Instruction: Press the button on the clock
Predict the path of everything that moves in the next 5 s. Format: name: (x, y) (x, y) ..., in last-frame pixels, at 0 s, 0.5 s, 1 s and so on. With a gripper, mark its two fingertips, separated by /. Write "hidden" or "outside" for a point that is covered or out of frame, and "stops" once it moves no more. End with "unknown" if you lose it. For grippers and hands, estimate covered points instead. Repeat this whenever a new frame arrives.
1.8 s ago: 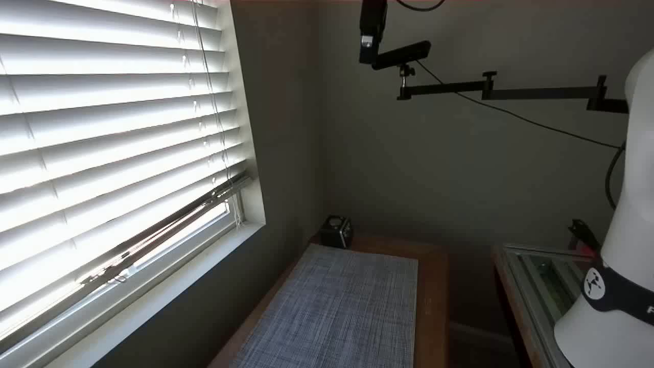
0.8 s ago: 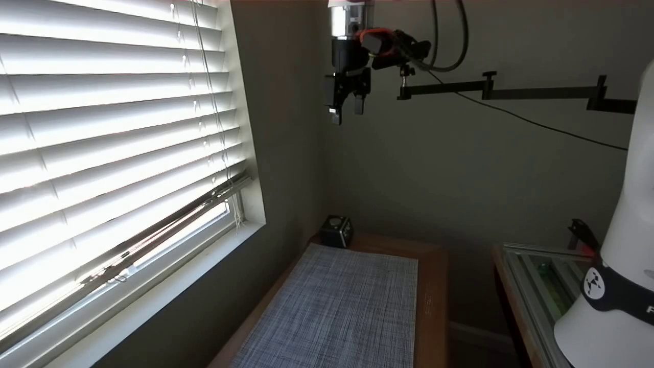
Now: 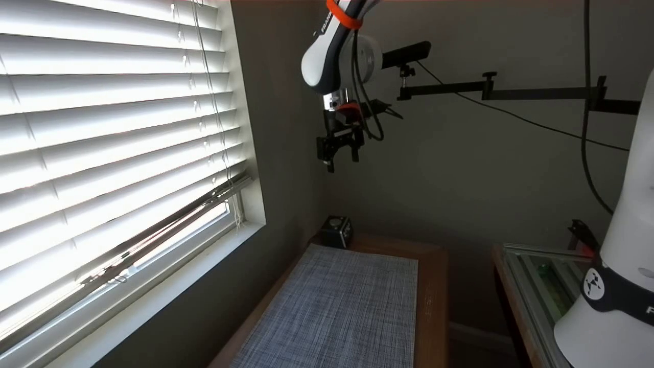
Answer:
gripper: (355, 160)/(333, 170) (352, 171)/(331, 181) (349, 180)/(327, 190) (349, 199)/(336, 205) (349, 206)/(348, 206) (345, 210)/(345, 210) (345, 213)/(344, 213) stops

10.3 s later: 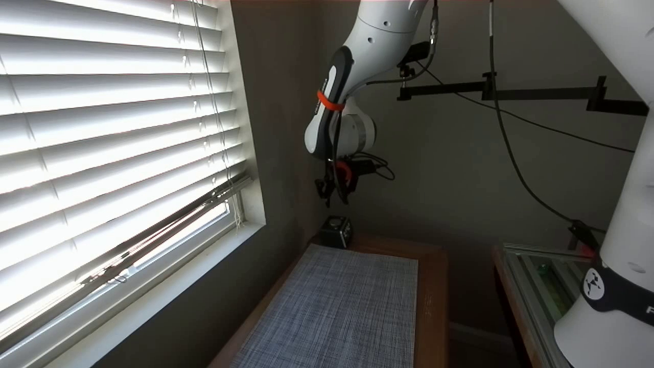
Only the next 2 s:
gripper: (344, 202)/(329, 206) (351, 189)/(327, 195) (352, 172)/(327, 177) (352, 160)/(326, 164) (352, 157)/(326, 162)

